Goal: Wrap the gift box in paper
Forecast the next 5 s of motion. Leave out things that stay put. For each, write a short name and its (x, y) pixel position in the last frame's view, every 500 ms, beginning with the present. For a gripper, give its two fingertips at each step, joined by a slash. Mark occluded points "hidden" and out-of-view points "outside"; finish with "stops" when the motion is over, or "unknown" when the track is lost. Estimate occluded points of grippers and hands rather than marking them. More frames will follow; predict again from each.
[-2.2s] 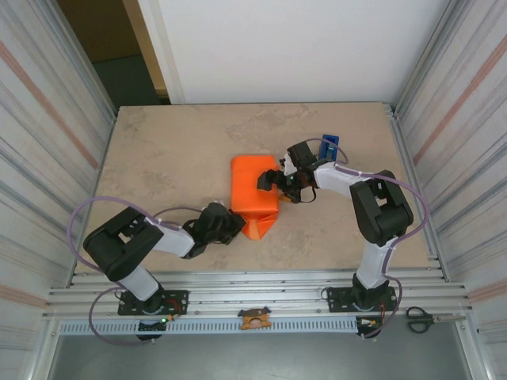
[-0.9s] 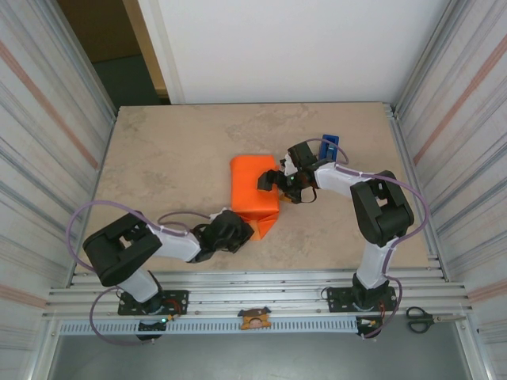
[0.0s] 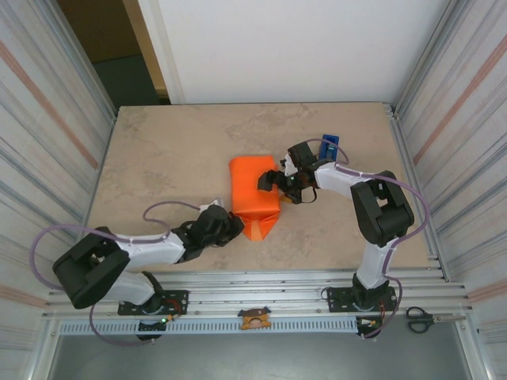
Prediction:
robot's left gripper: (243, 223)/(243, 223) (239, 222)/(239, 221) (240, 222)/(240, 222) (240, 224)/(241, 223) (246, 227)/(247, 227) (254, 229)/(254, 228) (251, 227)/(251, 227) (218, 196)/(229, 190) (224, 188)/(238, 179) (217, 191)/(230, 181) (215, 190)/(228, 181)
robot's right gripper: (259, 189)/(279, 198) (259, 189)/(279, 198) (259, 189)/(279, 198) (259, 190)/(279, 198) (259, 190)/(279, 198) (259, 190)/(279, 198) (259, 189)/(280, 198) (255, 177)/(276, 185) (262, 173)/(282, 182) (254, 176)/(273, 184) (260, 172)/(282, 179)

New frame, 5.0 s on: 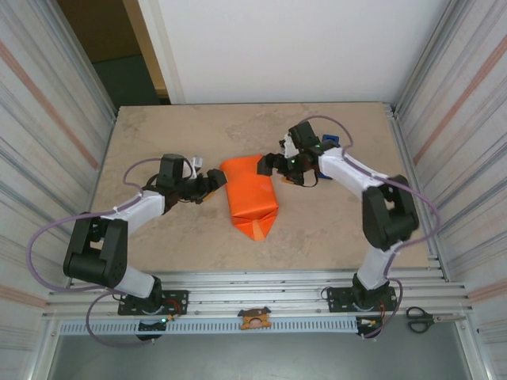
robot's left gripper: (215, 190)/(228, 181) (219, 187)/(232, 178) (219, 190)/(232, 181) (218, 191)/(231, 182) (218, 192)/(231, 183) (215, 189)/(229, 182) (212, 188)/(227, 184) (226, 190)/(239, 209) (240, 205)/(245, 233) (240, 202)/(246, 229) (241, 202)/(247, 225)
robot's right gripper: (259, 173)/(281, 179) (289, 211)/(300, 217) (266, 229)/(271, 232) (265, 230)/(269, 233) (261, 225)/(265, 229) (261, 224)/(264, 226) (263, 225)/(264, 227) (262, 219)/(263, 220) (261, 216)/(262, 217) stops

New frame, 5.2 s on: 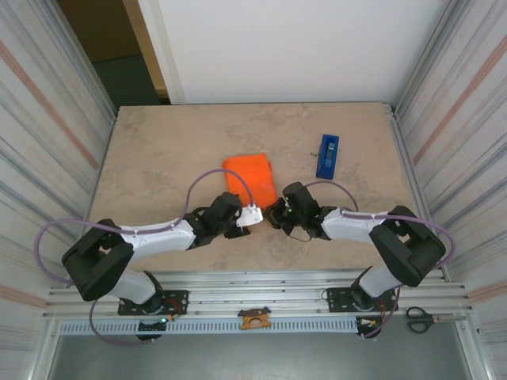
robot's left gripper: (242, 202)/(248, 223) (245, 202)/(250, 218) (250, 201)/(255, 217) (250, 201)/(257, 216) (249, 202)/(257, 219) (249, 201)/(256, 215) (249, 201)/(256, 212) (249, 201)/(256, 211) (250, 200)/(259, 214) (251, 199)/(258, 209) (250, 199)/(258, 209)
robot's right gripper: (262, 214)/(263, 215) (264, 209)/(266, 212) (278, 211)/(280, 213) (274, 219)/(274, 219) (272, 213)/(272, 213) (271, 208)/(271, 209) (273, 214)/(273, 215) (268, 210)/(268, 211) (268, 210)/(269, 210) (273, 207)/(274, 207) (318, 174)/(320, 178)

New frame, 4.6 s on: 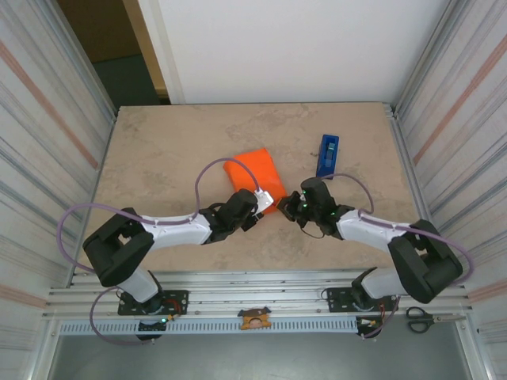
piece of clear tape: (328, 162) (328, 162) (328, 162) (328, 162) (328, 162) (328, 162) (328, 160) (328, 157) (327, 170) (327, 175) (328, 178)
robot's right gripper: (278, 205)/(278, 206) (323, 169)/(326, 172) (329, 157)/(333, 162) (329, 156)/(332, 160) (329, 156)/(331, 160) (328, 158)/(330, 160) (329, 158)/(329, 158) (328, 156)/(328, 156) (327, 172)/(327, 173) (326, 180)/(326, 180) (329, 182)/(329, 182)

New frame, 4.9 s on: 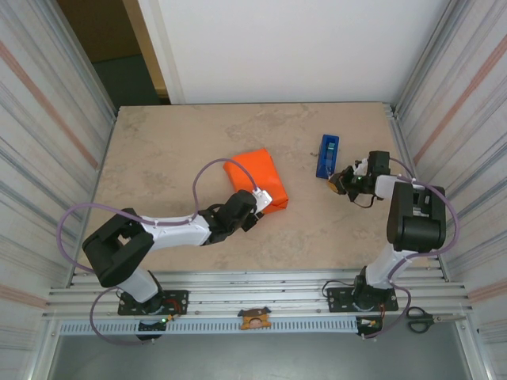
piece of clear tape: (328, 178) (329, 178) (329, 178) (329, 178) (330, 180) (328, 183) (307, 184) (284, 195) (278, 200) (272, 206) (270, 205)
robot's right gripper: (327, 182)/(327, 182) (331, 180)/(332, 180) (332, 180)/(332, 180) (332, 179)/(332, 179) (331, 180)/(332, 180) (334, 186)/(334, 186) (305, 183)/(305, 183) (280, 196)/(280, 197) (273, 193)/(273, 193) (269, 210)/(269, 210) (268, 209)/(268, 209)

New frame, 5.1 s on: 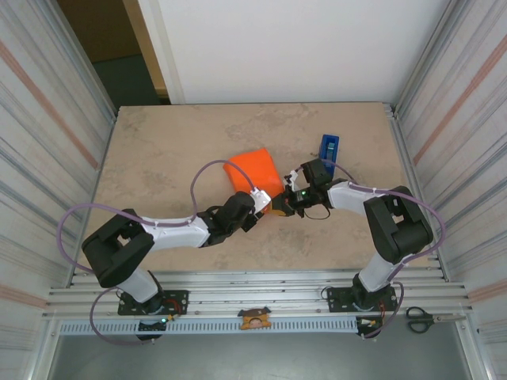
robot's right gripper: (268, 209)/(268, 209) (266, 207)/(270, 211) (264, 204)/(270, 210) (262, 198)/(273, 209) (270, 203)/(272, 204) (266, 208)/(266, 208) (266, 205)/(266, 205) (269, 210)/(269, 210) (271, 205)/(271, 205) (262, 199)/(263, 199) (266, 198)/(267, 198)

